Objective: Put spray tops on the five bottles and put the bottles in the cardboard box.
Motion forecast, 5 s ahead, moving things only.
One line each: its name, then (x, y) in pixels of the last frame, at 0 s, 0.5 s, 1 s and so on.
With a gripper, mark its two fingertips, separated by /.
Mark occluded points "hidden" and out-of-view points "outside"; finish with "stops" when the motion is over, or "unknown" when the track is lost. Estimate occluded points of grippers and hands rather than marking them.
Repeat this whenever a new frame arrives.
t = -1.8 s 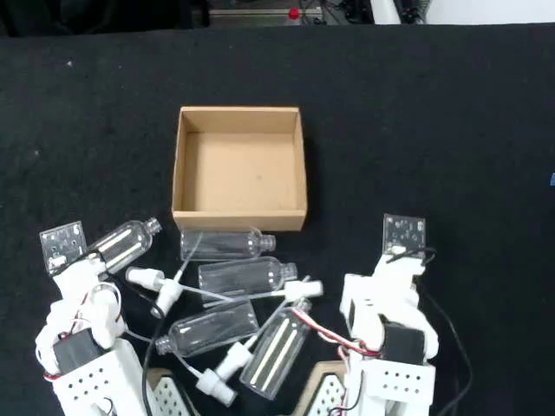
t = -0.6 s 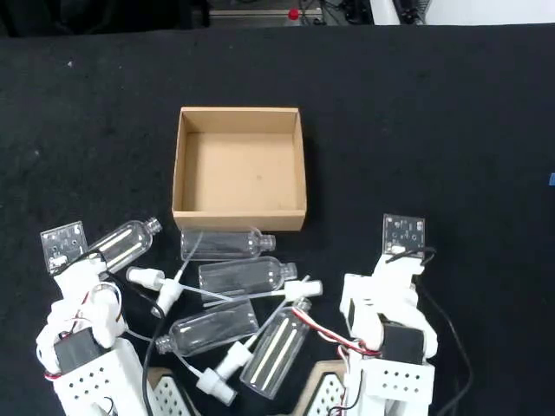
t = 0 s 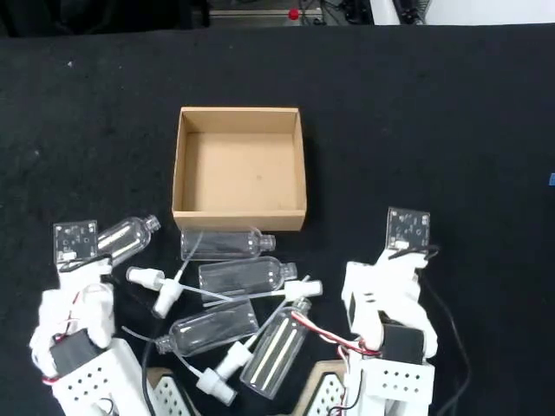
clear plastic bottle: (114, 245) (115, 248) (115, 250) (115, 250) (114, 247) (109, 241) (106, 238) (105, 236) (105, 236) (102, 234) (95, 224)
left gripper: (78, 242)/(91, 242) (54, 226)/(76, 224) (59, 217)/(87, 224) (95, 220)/(125, 246) (105, 226)/(138, 255) (99, 227)/(131, 254) (97, 224)/(127, 250) (100, 221)/(128, 243) (101, 221)/(128, 243) (94, 221)/(122, 243) (87, 214)/(117, 235)
right gripper: (392, 243)/(404, 243) (376, 243)/(388, 241) (366, 244)/(378, 240) stops

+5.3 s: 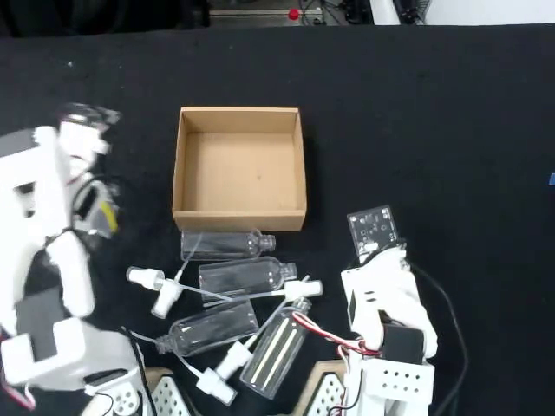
white spray top with tube: (158, 280) (158, 280) (158, 280) hidden hidden (158, 282) (158, 283) (158, 283) (166, 269) (207, 209) (249, 149)
left gripper: (83, 211)/(114, 230) (0, 244)/(5, 259) outside outside outside outside outside outside outside outside outside
right gripper: (366, 244)/(378, 240) (368, 218)/(382, 217) (206, 227)/(217, 211) (148, 260)/(159, 237) (127, 282)/(140, 254) (133, 289)/(145, 261) (134, 289)/(145, 263) (135, 287)/(145, 265) (145, 272)/(155, 253) (183, 205)/(201, 190) (221, 139)/(247, 127)

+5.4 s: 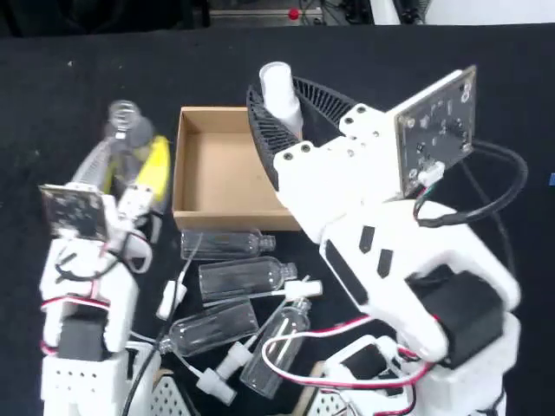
clear plastic bottle: (129, 146) (179, 172) (228, 198) (230, 196) (232, 195) (232, 194) (233, 196) (224, 193) (174, 167) (157, 125) (187, 102)
white spray top with tube: (282, 101) (267, 106) (252, 111) (256, 109) (260, 108) (258, 112) (245, 139) (220, 159) (160, 139) (143, 88) (182, 59)
left gripper: (111, 139)/(162, 136) (165, 157)/(210, 167) (219, 176)/(258, 198) (220, 176)/(260, 198) (221, 176)/(261, 198) (222, 176)/(262, 198) (222, 176)/(262, 198) (211, 173)/(253, 189) (151, 157)/(203, 156) (137, 119)/(188, 114) (171, 93)/(212, 92)
right gripper: (251, 86)/(284, 76) (236, 87)/(264, 76) (220, 88)/(243, 76) (225, 86)/(247, 73) (230, 83)/(251, 70) (229, 89)/(249, 76) (227, 120)/(250, 101) (263, 140)/(294, 108) (300, 154)/(318, 141) (317, 160)/(329, 157) (317, 160)/(329, 157)

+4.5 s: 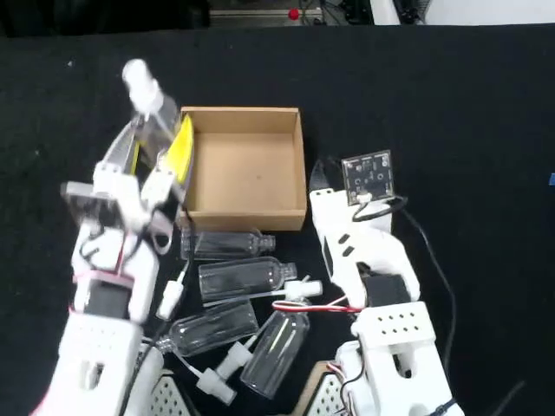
clear plastic bottle: (157, 125) (187, 102) (197, 124) (198, 128) (199, 128) (202, 131) (206, 134) stops
white spray top with tube: (143, 88) (182, 59) (193, 83) (193, 92) (193, 92) (198, 97) (203, 102) stops
left gripper: (137, 119)/(188, 114) (171, 93)/(212, 92) (180, 112)/(218, 111) (182, 114)/(219, 114) (183, 114)/(220, 114) (186, 113)/(226, 115) (188, 112)/(231, 115) (189, 109)/(233, 111) (186, 97)/(233, 100) (184, 91)/(231, 93) (161, 117)/(211, 120)

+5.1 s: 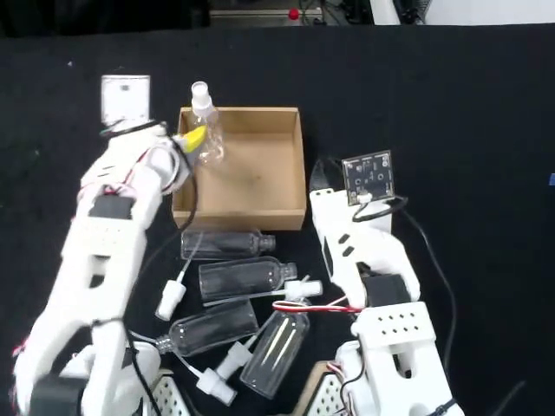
clear plastic bottle: (210, 328) (210, 328) (210, 328) (210, 328) (210, 328) (201, 317) (179, 298) (101, 266) (51, 269) stops
left gripper: (156, 124)/(206, 127) (143, 208)/(183, 218) (186, 292)/(212, 321) (189, 312)/(207, 348) (189, 315)/(206, 354) (181, 305)/(196, 343) (158, 286)/(171, 325) (76, 262)/(97, 291) (25, 265)/(63, 279) (6, 243)/(47, 249) (2, 232)/(26, 226)

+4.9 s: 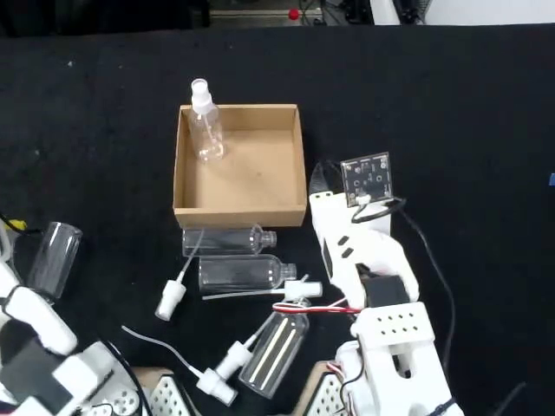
clear plastic bottle: (52, 268) (56, 270) (61, 272) (64, 273) (62, 271) (62, 270) (56, 279) (50, 288) (45, 295) (45, 299) (44, 302)
left gripper: (0, 227)/(25, 225) (10, 250)/(27, 229) (20, 272)/(29, 233) (36, 296)/(39, 241) (45, 295)/(49, 240) (47, 293)/(50, 240) (42, 279)/(58, 251) (37, 264)/(66, 262) (33, 254)/(72, 272) (38, 262)/(83, 285) (38, 275)/(78, 301)

